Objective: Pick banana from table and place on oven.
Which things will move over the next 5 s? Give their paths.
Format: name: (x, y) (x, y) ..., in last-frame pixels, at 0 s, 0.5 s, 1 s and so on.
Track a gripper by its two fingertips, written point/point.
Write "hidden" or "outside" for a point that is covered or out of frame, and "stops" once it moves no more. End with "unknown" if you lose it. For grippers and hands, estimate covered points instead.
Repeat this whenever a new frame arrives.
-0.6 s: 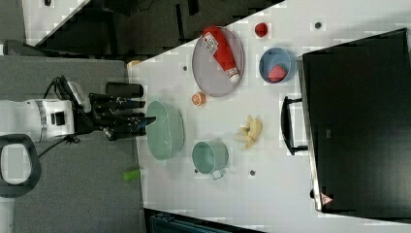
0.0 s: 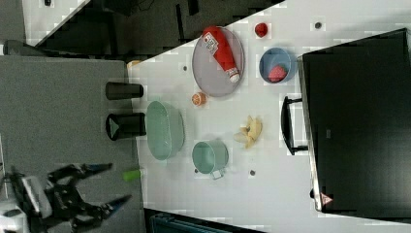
yellow plush peeled banana: (250, 131) (250, 131) (250, 131) (251, 132) (249, 133) (233, 130) (218, 128) (197, 125) (140, 118) (200, 124) (314, 137)
black two-finger gripper: (112, 166)/(131, 196) (165, 149)/(182, 176) (214, 133)/(229, 157) (229, 133)/(245, 155) (239, 132)/(255, 152) (225, 132)/(239, 147) (210, 131)/(223, 142) (191, 129)/(202, 138) (132, 125)/(148, 134) (192, 127)/(207, 140) (308, 133)/(318, 151)

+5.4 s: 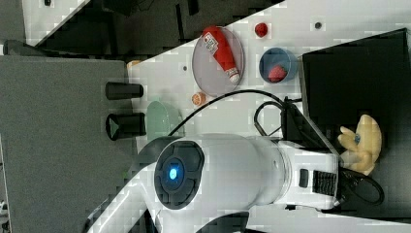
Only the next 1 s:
yellow plush peeled banana: (362, 145) (358, 157) (355, 156)
black two-finger gripper: (357, 138)/(362, 158) (311, 137)/(326, 165) (225, 111)/(253, 141)

